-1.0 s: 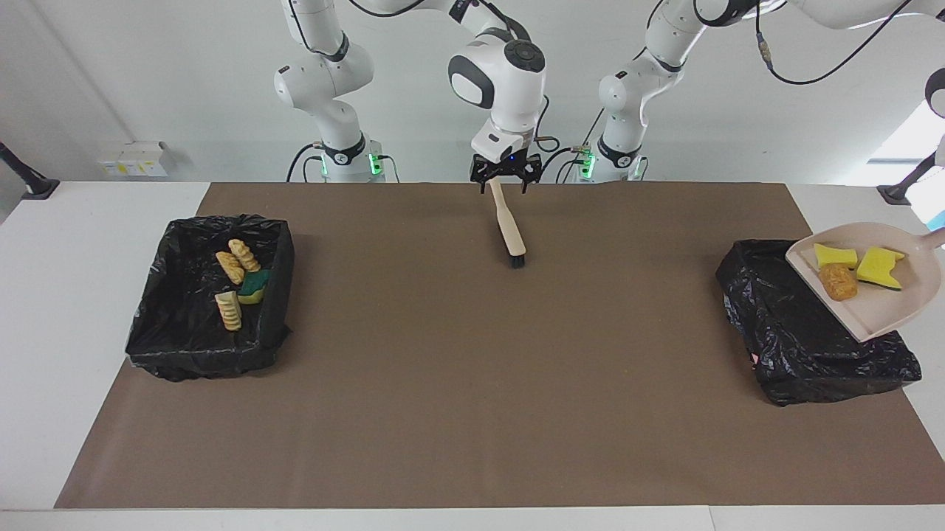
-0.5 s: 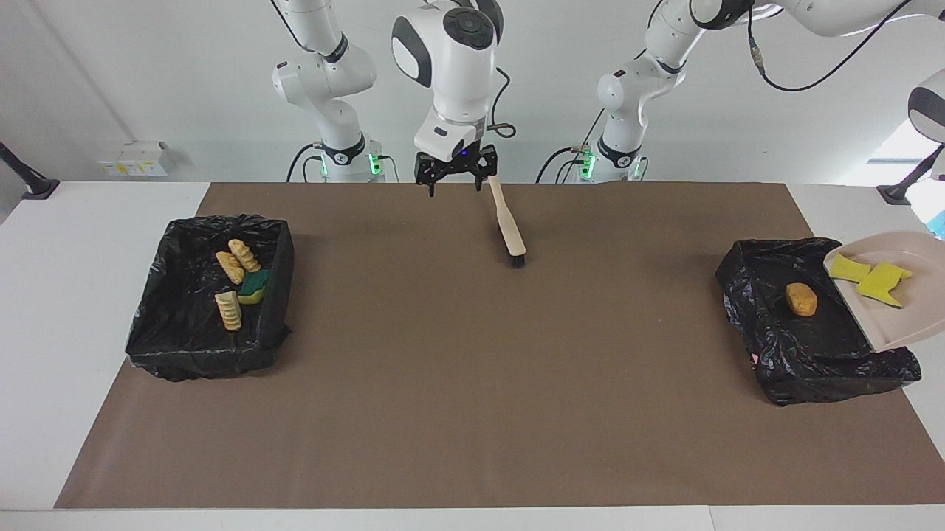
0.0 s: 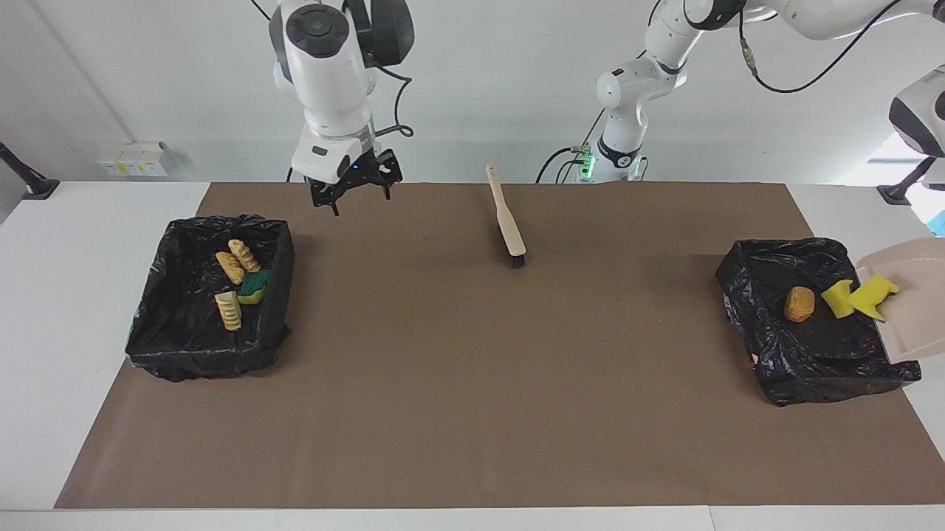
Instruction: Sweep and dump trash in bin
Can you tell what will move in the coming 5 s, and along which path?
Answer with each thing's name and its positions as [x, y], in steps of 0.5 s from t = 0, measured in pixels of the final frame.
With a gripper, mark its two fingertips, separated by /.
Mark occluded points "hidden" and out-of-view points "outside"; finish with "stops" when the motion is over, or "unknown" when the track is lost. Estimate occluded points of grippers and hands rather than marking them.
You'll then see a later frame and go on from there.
beige dustpan: [916, 296] [912, 296] [863, 273] [777, 256] [679, 281] [588, 310] [523, 339] [503, 348] stops
large yellow sponge piece: [871, 296] [855, 332] [868, 345] stops
robot's left gripper: outside outside outside [836, 177]/[856, 185] [698, 201]/[715, 207] [594, 235]/[610, 239] [528, 272]/[542, 275] [513, 280]/[527, 283] [510, 286]/[524, 289] [504, 287]/[521, 289] [518, 282]/[559, 285]
robot's right gripper: [338, 212]/[385, 198] [269, 221]/[319, 207] [195, 214]/[250, 209] [186, 190]/[242, 191] [194, 182]/[249, 184] stops

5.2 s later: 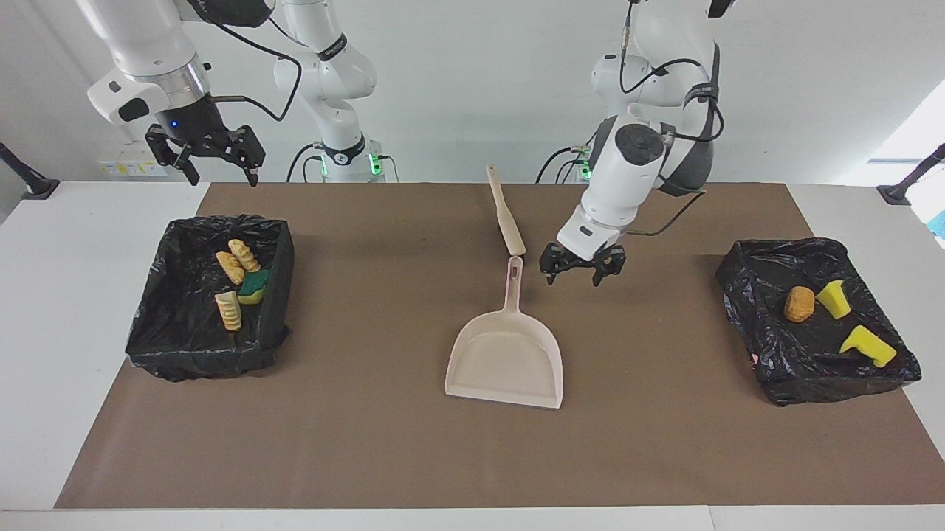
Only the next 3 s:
robot's left gripper: [548, 282]/[590, 284] [631, 265]/[675, 270] [680, 226]/[727, 233] [719, 194]/[770, 199] [720, 192]/[772, 198] [716, 191]/[767, 197] [721, 187]/[773, 193]

